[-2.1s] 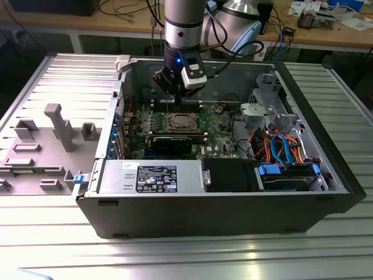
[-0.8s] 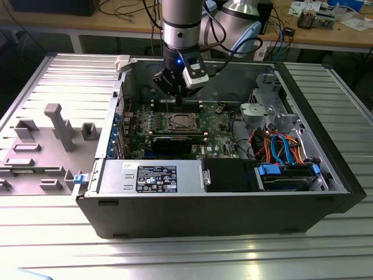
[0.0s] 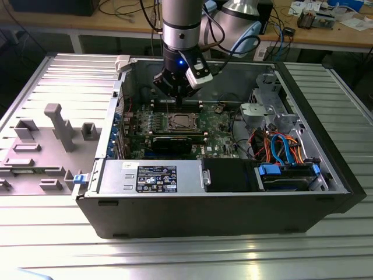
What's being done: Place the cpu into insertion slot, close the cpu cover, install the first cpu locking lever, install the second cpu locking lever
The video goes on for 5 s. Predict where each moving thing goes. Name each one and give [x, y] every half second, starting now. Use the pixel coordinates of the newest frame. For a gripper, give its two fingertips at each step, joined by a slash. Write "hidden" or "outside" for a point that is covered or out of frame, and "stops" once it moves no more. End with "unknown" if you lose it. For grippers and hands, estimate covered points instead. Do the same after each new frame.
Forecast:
gripper: [179, 110]/[178, 110] [179, 110]/[178, 110] [179, 110]/[178, 110] [179, 110]/[178, 110] [178, 110]/[178, 110] [175, 110]/[175, 110] [171, 110]/[170, 110] [165, 110]/[165, 110] [162, 110]/[162, 110] [161, 107]/[161, 107] [161, 105]/[161, 105]

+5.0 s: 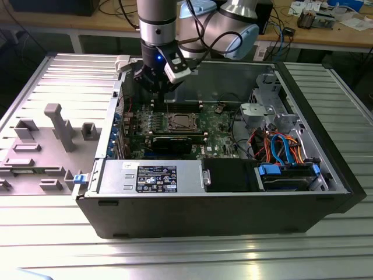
metal cpu locking lever: [167, 107] [167, 107] [168, 107] [168, 107] [168, 107] [168, 107] [171, 107] [178, 107] stops
gripper: [161, 105]/[161, 105] [161, 103]/[161, 103] [163, 103]/[163, 103] [164, 103]/[164, 103] [164, 103]/[164, 103] [164, 103]/[164, 103] [168, 103]/[167, 103] [173, 105]/[173, 105] [175, 106]/[174, 106] stops

